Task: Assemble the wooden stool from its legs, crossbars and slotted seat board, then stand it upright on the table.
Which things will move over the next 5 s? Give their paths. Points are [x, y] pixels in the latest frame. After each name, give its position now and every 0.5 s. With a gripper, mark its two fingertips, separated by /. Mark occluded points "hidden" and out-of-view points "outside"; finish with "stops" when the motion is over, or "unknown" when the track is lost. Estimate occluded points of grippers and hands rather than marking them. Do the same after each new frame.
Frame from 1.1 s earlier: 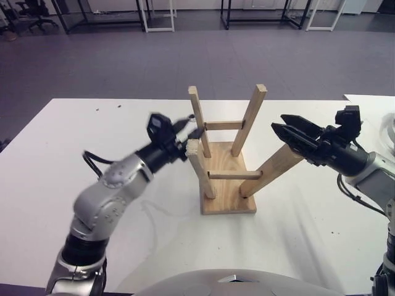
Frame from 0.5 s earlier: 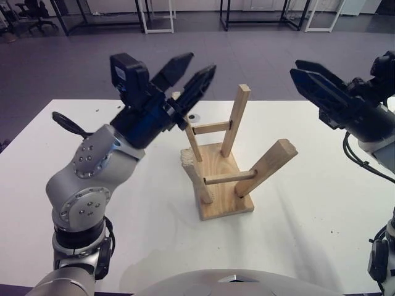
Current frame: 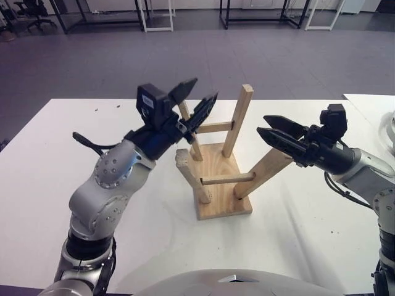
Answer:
wooden stool: [223, 161] [211, 181] [210, 185] [211, 172] [211, 159] [210, 158] [212, 146] [210, 148] [207, 154] [212, 139] [216, 153]
left gripper: [197, 78]/[218, 93] [117, 144]/[133, 149] [167, 210]/[173, 227] [161, 192]/[170, 204] [155, 174]/[167, 180] [153, 187]/[166, 190] [153, 175]/[167, 181] [158, 172]/[168, 181] [164, 173]/[170, 185] [164, 147]/[168, 157] [155, 141]/[159, 136]
right gripper: [263, 117]/[257, 129] [225, 174]/[221, 195] [274, 153]/[262, 161] [266, 158]/[256, 169] [258, 163]/[251, 177] [261, 178]/[250, 189] [277, 164]/[261, 171] [267, 163]/[255, 174] [251, 169]/[242, 185] [259, 138]/[253, 148] [276, 140]/[271, 138]

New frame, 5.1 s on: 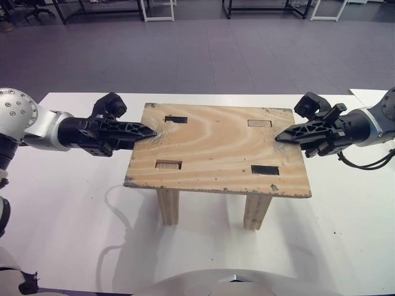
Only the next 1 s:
wooden stool: [217, 158] [240, 192] [240, 192]
left gripper: [152, 141]/[157, 133] [145, 158]/[149, 148] [98, 131]/[118, 131]
right gripper: [280, 143]/[275, 139] [299, 157]/[293, 149] [321, 138]/[314, 136]

